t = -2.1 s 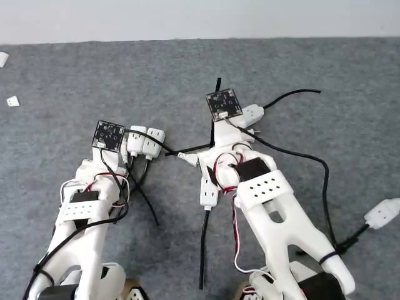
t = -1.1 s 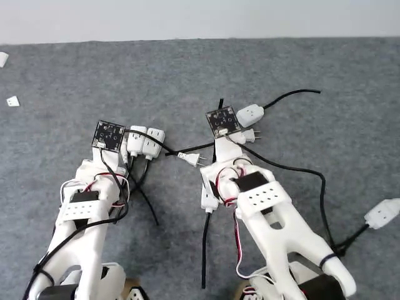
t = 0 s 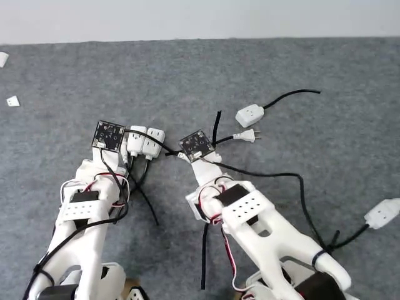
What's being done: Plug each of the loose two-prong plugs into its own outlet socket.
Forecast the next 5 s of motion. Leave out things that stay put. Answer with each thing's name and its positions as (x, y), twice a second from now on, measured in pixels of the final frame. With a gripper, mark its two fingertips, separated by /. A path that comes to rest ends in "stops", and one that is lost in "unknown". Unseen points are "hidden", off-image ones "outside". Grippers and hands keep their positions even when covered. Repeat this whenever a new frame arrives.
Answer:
white outlet socket with black cord: (209, 197) (206, 194) (248, 189) (322, 176) hidden (354, 190) stops
white two-prong plug with black cord: (211, 184) (207, 181) (252, 175) (331, 163) hidden (364, 179) stops
left gripper: (104, 169)/(118, 171) (104, 169)/(118, 171) (104, 169)/(118, 171) (104, 169)/(118, 171) (105, 169)/(119, 171) (110, 168)/(127, 171) (121, 157)/(142, 162) (134, 145)/(158, 151) (138, 144)/(162, 151) (140, 146)/(162, 152) (141, 147)/(162, 154)
right gripper: (206, 182)/(215, 178) (202, 179)/(212, 176) (248, 172)/(258, 171) (333, 162)/(344, 165) (347, 173)/(360, 178) (292, 176)/(305, 178) (278, 176)/(291, 177) (274, 175)/(288, 175) stops

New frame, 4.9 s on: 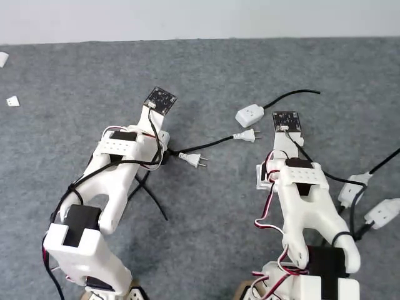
white outlet socket with black cord: hidden hidden hidden (140, 163) (162, 185) (168, 192) stops
white two-prong plug with black cord: (123, 152) (122, 152) (122, 152) (117, 155) (113, 156) stops
left gripper: (141, 147)/(162, 154) (141, 149)/(160, 154) (141, 150)/(159, 155) (133, 154)/(151, 158) (153, 178)/(170, 182) (159, 187)/(176, 190) (159, 189)/(178, 193) (147, 177)/(169, 180) (91, 173)/(116, 170) (68, 176)/(94, 170) (67, 174)/(94, 168)
right gripper: (274, 175)/(287, 175) (274, 175)/(287, 175) (274, 175)/(287, 175) (274, 175)/(287, 175) (274, 175)/(287, 175) (274, 175)/(287, 175) (274, 175)/(287, 175) (273, 175)/(286, 175) (270, 175)/(283, 175) (226, 169)/(235, 158) (207, 169)/(213, 155)

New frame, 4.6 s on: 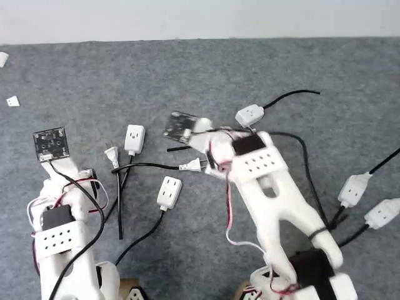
white two-prong plug with black cord: (192, 166) (192, 166) (192, 166) (192, 166) (191, 167) (191, 167) (189, 155) (178, 156) (163, 169) (150, 178) (152, 181)
left gripper: (66, 176)/(92, 170) (67, 174)/(95, 168) (69, 171)/(97, 165) (70, 169)/(100, 163) (70, 169)/(100, 163) (70, 169)/(100, 163) (74, 170)/(104, 165) (82, 173)/(112, 171) (92, 178)/(119, 178) (100, 186)/(124, 189) (105, 184)/(125, 191)
right gripper: (216, 167)/(223, 154) (205, 169)/(210, 155) (195, 171)/(198, 157) (184, 173)/(185, 158) (184, 172)/(184, 162) (184, 170)/(186, 161) (182, 156)/(187, 149) (171, 155)/(178, 148) (155, 167)/(162, 160) (143, 175)/(149, 168) (144, 178)/(152, 171)

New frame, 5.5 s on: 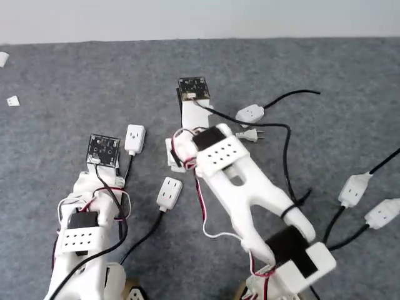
white outlet socket with black cord: (169, 193) (169, 193) (169, 193) (169, 193) (169, 193) (170, 193) (172, 199) (180, 209) (182, 206) (194, 212) (203, 213)
white two-prong plug with black cord: (179, 164) (182, 169) (180, 172) (178, 175) (176, 178) (177, 178) (180, 181) (188, 190) (225, 183) (261, 181) (261, 181)
left gripper: (97, 180)/(118, 184) (91, 179)/(112, 180) (91, 179)/(112, 180) (91, 179)/(112, 180) (91, 179)/(112, 180) (91, 179)/(112, 180) (91, 178)/(112, 179) (88, 173)/(109, 175) (101, 178)/(122, 182) (156, 203)/(174, 215) (166, 204)/(183, 217)
right gripper: (176, 157)/(185, 157) (178, 163)/(188, 162) (176, 165)/(186, 165) (174, 168)/(184, 168) (173, 171)/(182, 171) (174, 171)/(183, 171) (176, 174)/(186, 174) (182, 184)/(192, 182) (220, 176)/(229, 175) (258, 174)/(267, 174) (258, 174)/(267, 174)

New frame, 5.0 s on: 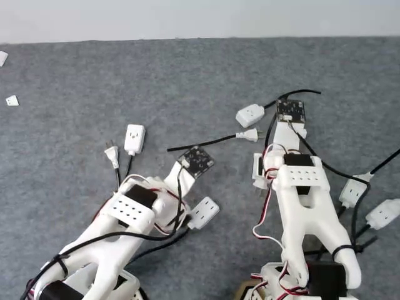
white outlet socket with black cord: (203, 213) (203, 213) hidden (193, 199) (179, 178) (174, 172) stops
white two-prong plug with black cord: (261, 181) (262, 180) (262, 180) (262, 180) (261, 180) (259, 180) (257, 182) (249, 191) (249, 192) (254, 189) (253, 190)
left gripper: (166, 204)/(183, 217) (180, 204)/(196, 221) (194, 203)/(209, 219) (186, 193)/(203, 199) (170, 175)/(190, 175) (164, 170)/(192, 170) (153, 169)/(197, 168) (112, 167)/(156, 164) (107, 167)/(150, 168) stops
right gripper: (258, 174)/(267, 174) (259, 173)/(268, 173) (259, 172)/(268, 173) (259, 172)/(268, 173) (258, 172)/(267, 173) (256, 172)/(265, 173) (254, 174)/(263, 175) (244, 184)/(254, 182) (242, 184)/(255, 181) (244, 182)/(259, 177) (244, 185)/(257, 178)

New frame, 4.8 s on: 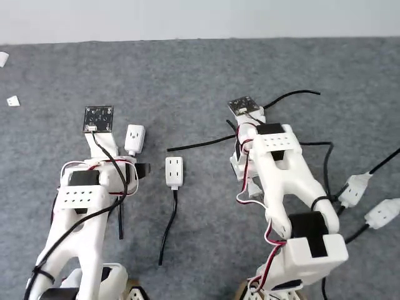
white two-prong plug with black cord: (253, 189) (252, 190) (251, 191) (250, 190) (250, 188) (250, 188) (248, 184) (216, 173) (208, 176) (200, 178) (195, 182)
left gripper: (107, 167)/(150, 168) (108, 167)/(150, 168) (108, 167)/(151, 168) (109, 167)/(151, 167) (109, 166)/(151, 166) (109, 167)/(151, 167) (118, 172)/(159, 176) (124, 174)/(149, 178) (130, 179)/(150, 184) (136, 184)/(151, 191) (137, 182)/(148, 191)
right gripper: (244, 184)/(258, 178) (243, 186)/(257, 179) (243, 186)/(255, 179) (242, 184)/(253, 179) (242, 183)/(252, 178) (242, 183)/(252, 178) (241, 178)/(250, 174) (209, 168)/(218, 164) (201, 172)/(209, 167) (192, 175)/(201, 170) (187, 179)/(196, 173)

